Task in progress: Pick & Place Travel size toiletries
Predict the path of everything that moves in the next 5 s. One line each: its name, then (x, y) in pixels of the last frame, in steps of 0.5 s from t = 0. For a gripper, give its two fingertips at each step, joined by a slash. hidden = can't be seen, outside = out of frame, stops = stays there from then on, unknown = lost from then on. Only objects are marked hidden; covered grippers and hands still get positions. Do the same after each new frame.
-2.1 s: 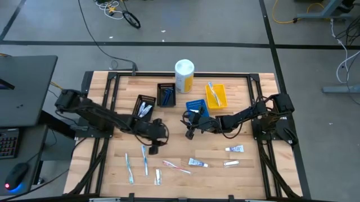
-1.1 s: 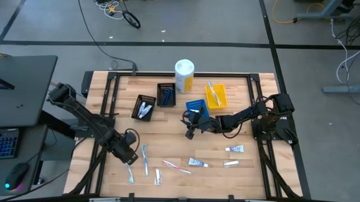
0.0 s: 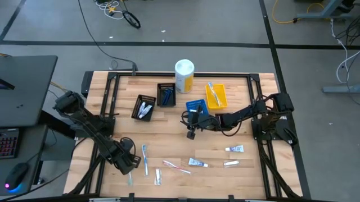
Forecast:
teal and white toothbrush: (129, 169) (128, 167) (137, 157) (154, 143) (162, 132) (169, 124) (171, 121) (173, 119) (189, 111) (215, 97) (218, 94)
robot's left gripper: (127, 160)/(130, 161) (130, 157)/(132, 159) (144, 149)/(145, 150) (163, 133)/(164, 134) (169, 123)/(170, 123) (177, 117)/(178, 118) (182, 113)/(183, 114) (181, 113)/(182, 115) (178, 113)/(181, 117) stops
robot's right gripper: (180, 121)/(182, 116) (180, 116)/(182, 111) (176, 116)/(178, 112) (174, 125)/(174, 120) (174, 128)/(173, 123) (174, 127)/(173, 122) (173, 125)/(173, 120) (173, 120)/(173, 119) (183, 109)/(184, 108) (216, 90)/(217, 90) (216, 95)/(217, 94)

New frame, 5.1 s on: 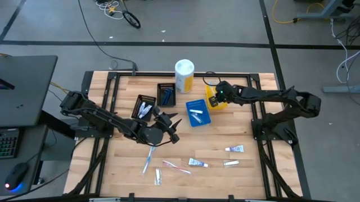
teal and white toothbrush: (217, 94) (216, 92) (215, 90) (214, 89) stops
robot's left gripper: (177, 113)/(181, 119) (178, 114)/(182, 119) (178, 115)/(182, 120) (178, 115)/(182, 120) (170, 125)/(173, 130) (159, 132)/(162, 137) (161, 136)/(164, 141) (165, 139)/(166, 145) (176, 138)/(176, 144) stops
robot's right gripper: (216, 95)/(217, 95) (215, 94)/(217, 92) (214, 90)/(217, 88) (218, 91)/(221, 90) (197, 107)/(198, 104) (189, 112)/(189, 108) (188, 117)/(188, 112) (189, 125)/(189, 120) (198, 138)/(198, 134) (196, 149)/(195, 143) (193, 157)/(191, 152)

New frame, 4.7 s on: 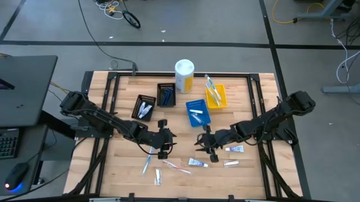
small toothpaste tube: (197, 163) (197, 163) (197, 163) (197, 163) (197, 163) (191, 149) (186, 137) (186, 131) (186, 125) (185, 124) (181, 122)
robot's left gripper: (176, 136)/(176, 143) (177, 136)/(177, 143) (179, 133)/(180, 140) (180, 130)/(182, 136) (181, 130)/(182, 136) (181, 135)/(181, 141) (181, 133)/(181, 141) (178, 122)/(182, 127) (181, 124)/(182, 126) (181, 124)/(181, 124) (177, 119)/(177, 119)
robot's right gripper: (196, 151)/(195, 145) (189, 148)/(188, 142) (195, 154)/(194, 149) (201, 167)/(201, 161) (201, 165)/(201, 159) (194, 151)/(195, 148) (187, 138)/(187, 135) (189, 128)/(190, 125) (189, 125)/(190, 122) stops

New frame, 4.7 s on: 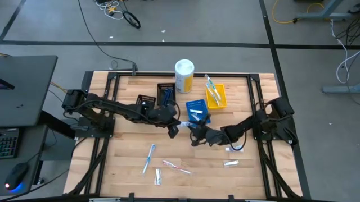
small toothpaste tube: (184, 124) (178, 120) (172, 116) (144, 105) (145, 112) hidden hidden hidden hidden hidden hidden
robot's left gripper: (180, 123)/(180, 123) (177, 118)/(177, 118) (170, 115)/(170, 115) (142, 105)/(142, 105) (140, 107)/(142, 108) (156, 101)/(158, 103) (161, 101)/(163, 103) stops
robot's right gripper: (187, 124)/(188, 120) (185, 125)/(187, 121) (185, 128)/(186, 124) (184, 131)/(185, 126) (183, 136)/(184, 131) (180, 139)/(180, 134) (179, 130)/(180, 125) (184, 153)/(182, 146) (227, 170)/(224, 164) (229, 167)/(228, 160) (229, 163)/(228, 159)

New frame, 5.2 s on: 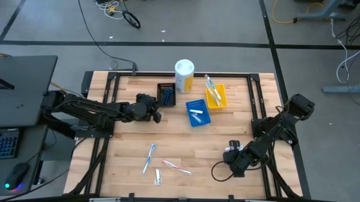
wrapped nail clipper: hidden (200, 135) (197, 126) (194, 116) stops
red and white toothbrush: (177, 167) (177, 167) (177, 167) (177, 167) (177, 167) (177, 167) (177, 167) (177, 167) (177, 167) (181, 156) (206, 112)
robot's left gripper: (160, 102)/(162, 103) (160, 102)/(162, 103) (160, 102)/(162, 103) (160, 102)/(162, 103) (160, 102)/(162, 103) (161, 105)/(162, 106) (162, 109)/(163, 110) (161, 115)/(162, 117) (156, 119)/(157, 120) (157, 119)/(158, 120) (160, 118)/(161, 120)
robot's right gripper: (228, 163)/(228, 159) (199, 139)/(201, 137) (194, 106)/(196, 104) (195, 107)/(198, 104) (188, 112)/(190, 109) (187, 140)/(188, 136) (179, 163)/(179, 157) (182, 172)/(182, 167) (184, 170)/(184, 165) (184, 164)/(184, 163) (210, 117)/(211, 116)

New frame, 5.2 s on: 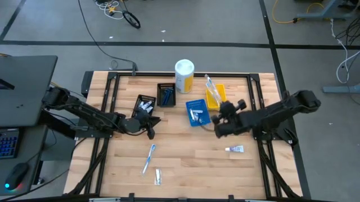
small toothpaste tube: (235, 149) (235, 149) (235, 149) (235, 149) (235, 149) (235, 149) (235, 149) (235, 149) (232, 148) (219, 141) (198, 128)
robot's right gripper: (220, 103)/(221, 103) (218, 96)/(219, 96) (216, 95)/(219, 94) (211, 93)/(214, 90) (196, 110)/(198, 106) (196, 123)/(196, 119) (224, 144)/(225, 140) (235, 151)/(236, 145) (232, 149)/(233, 144) (221, 148)/(221, 146) (192, 126)/(193, 123)

